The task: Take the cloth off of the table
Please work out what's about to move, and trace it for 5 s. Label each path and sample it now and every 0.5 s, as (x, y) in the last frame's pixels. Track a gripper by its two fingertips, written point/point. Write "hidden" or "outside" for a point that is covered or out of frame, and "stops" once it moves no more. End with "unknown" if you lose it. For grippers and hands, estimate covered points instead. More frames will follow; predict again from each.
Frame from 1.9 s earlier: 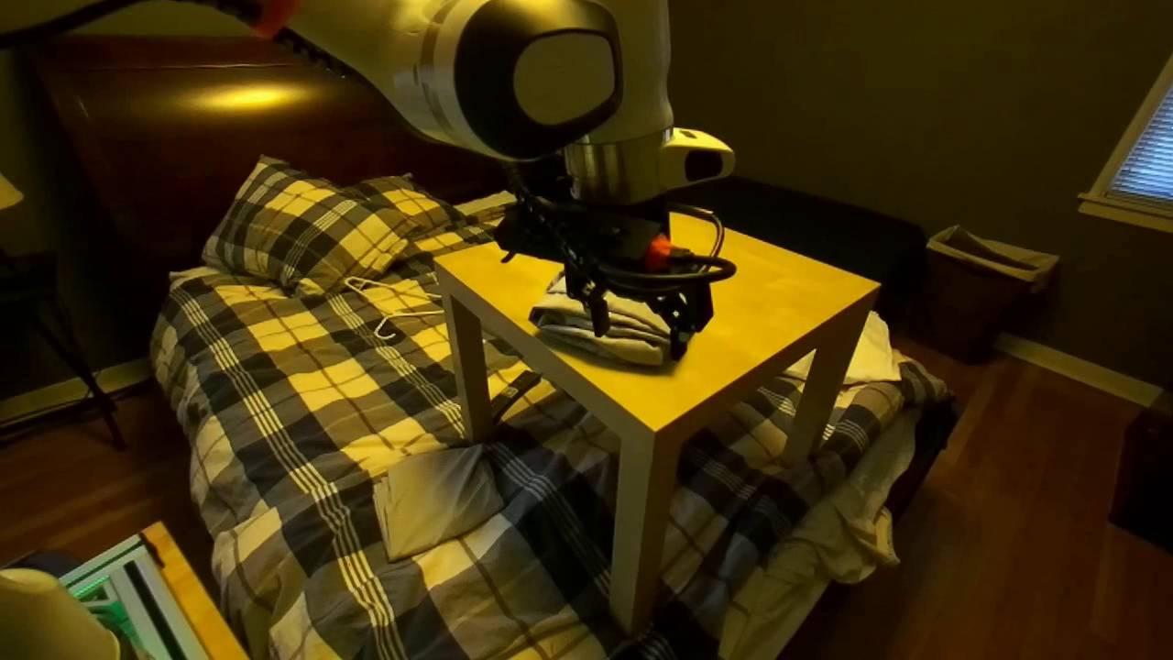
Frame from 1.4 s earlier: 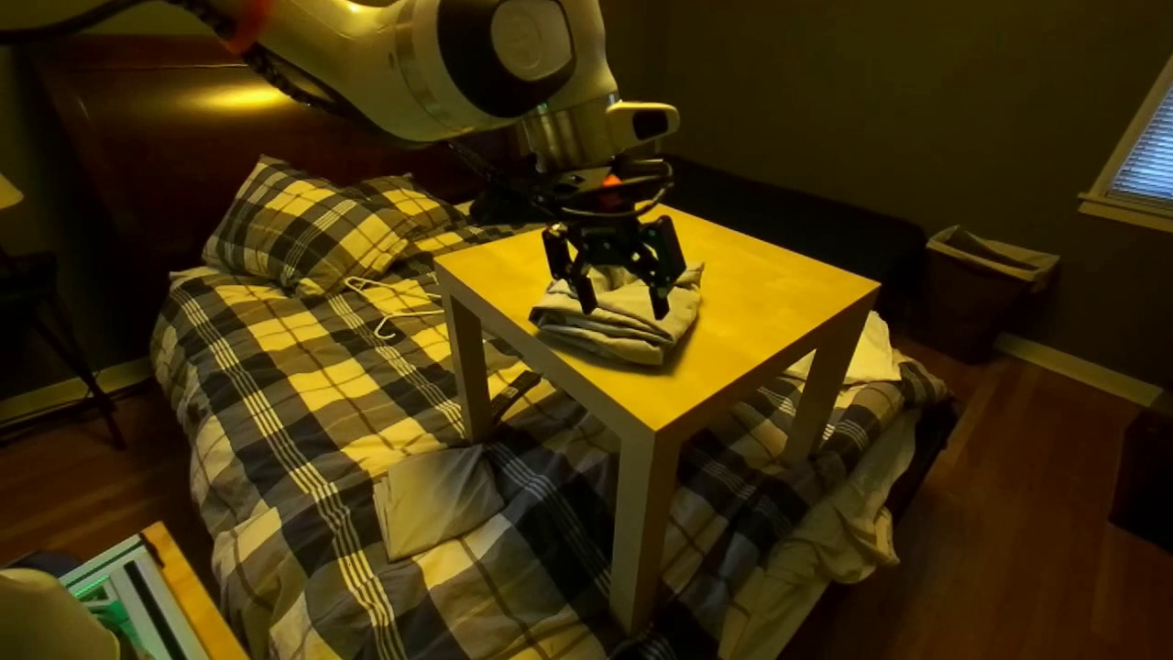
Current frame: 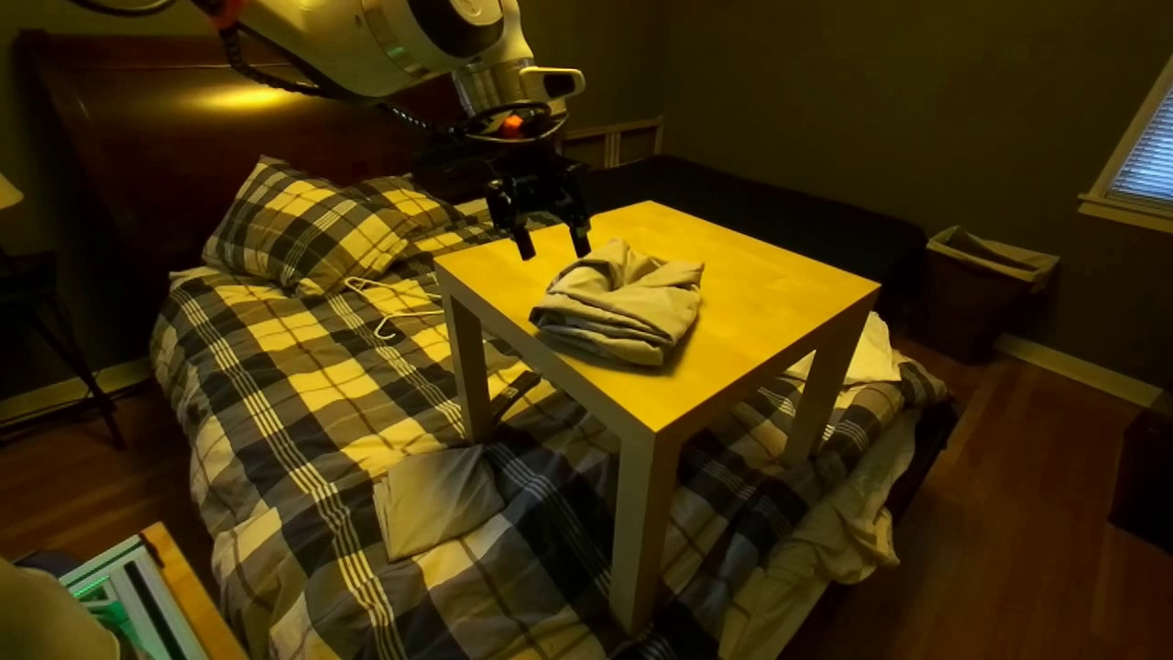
folded grey cloth: (618, 308) (618, 308) (618, 308) (618, 308) (618, 308) (637, 317) (651, 317) (638, 308) (597, 277) (562, 247) (554, 237)
gripper: (586, 254)/(534, 258) (578, 258)/(537, 256) (578, 264)/(545, 259) (594, 277)/(564, 276) (606, 290)/(577, 296) (632, 286)/(600, 305) (649, 302)/(623, 315) (622, 306)/(617, 308) (578, 259)/(572, 262) (536, 216)/(532, 219) (533, 214)/(530, 218)

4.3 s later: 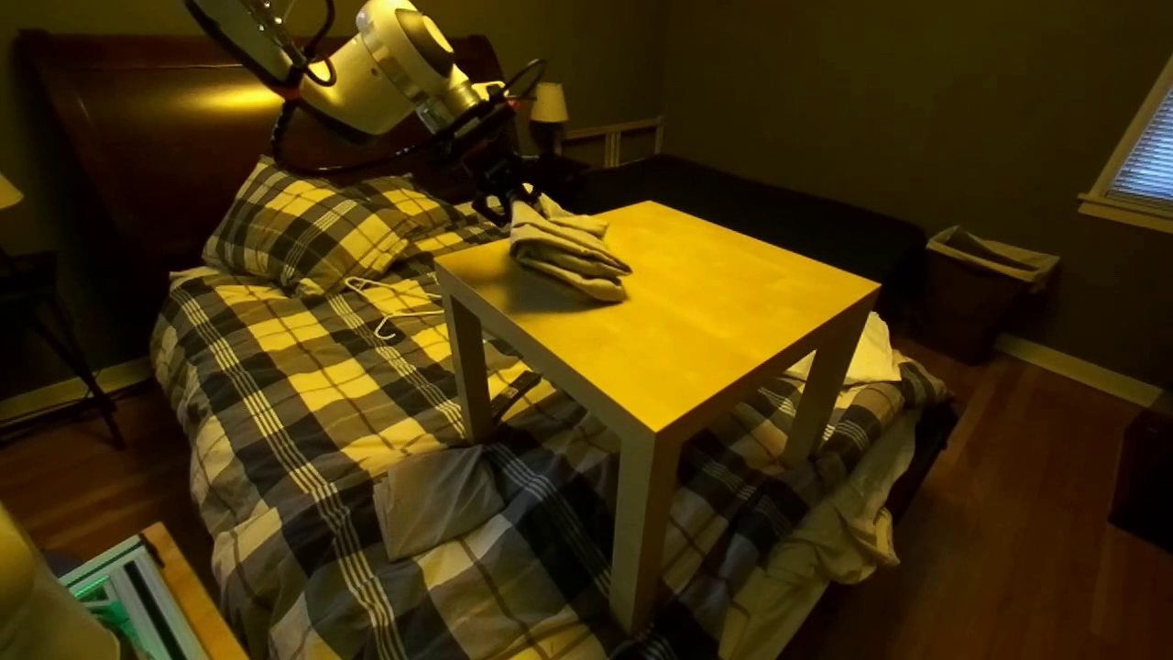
folded grey cloth: (565, 251) (557, 240) (548, 231) (507, 215) (463, 216) (441, 221) (428, 244) (417, 287) (417, 322) (420, 345) (420, 362)
gripper: (545, 224)/(541, 228) (532, 215)/(529, 219) (527, 209)/(524, 213) (494, 193)/(492, 196) (458, 200)/(457, 204) (438, 197)/(437, 200) (436, 222)/(435, 226) (428, 274)/(427, 277) (429, 306)/(428, 309) (430, 316)/(427, 322) (428, 283)/(422, 302)

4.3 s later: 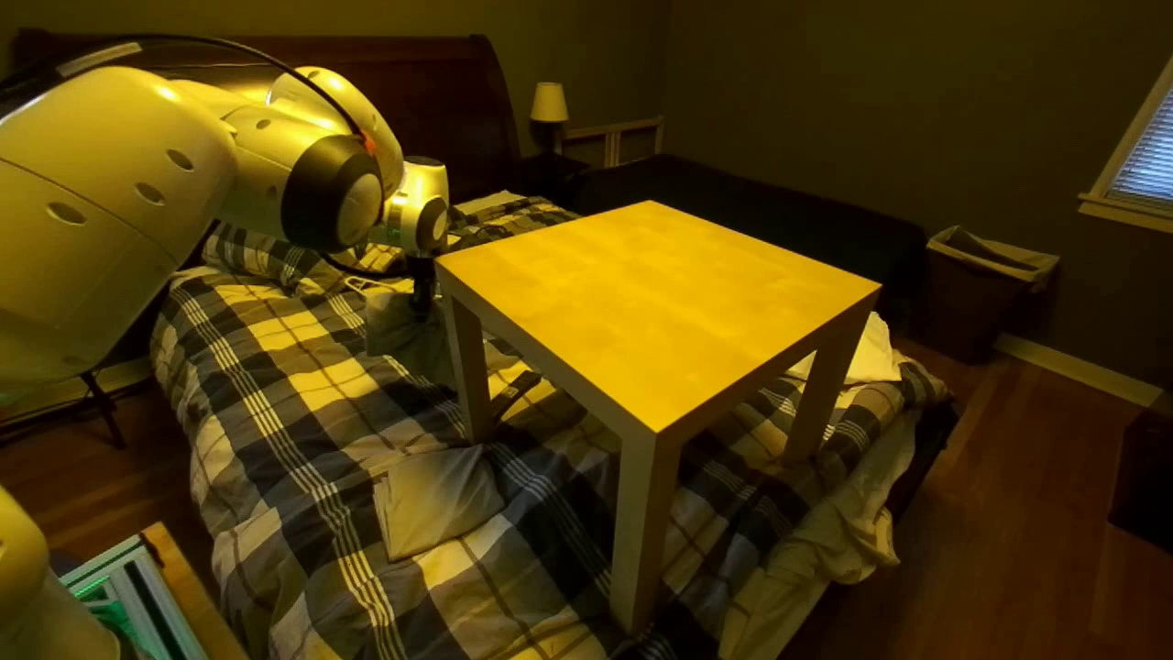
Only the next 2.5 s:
folded grey cloth: (420, 339) (420, 357) (420, 374) (420, 391) stops
gripper: (428, 316)/(426, 319) (431, 299)/(426, 314) (417, 236)/(404, 261) (417, 179)/(390, 203) (433, 210)/(394, 228) (434, 216)/(387, 229)

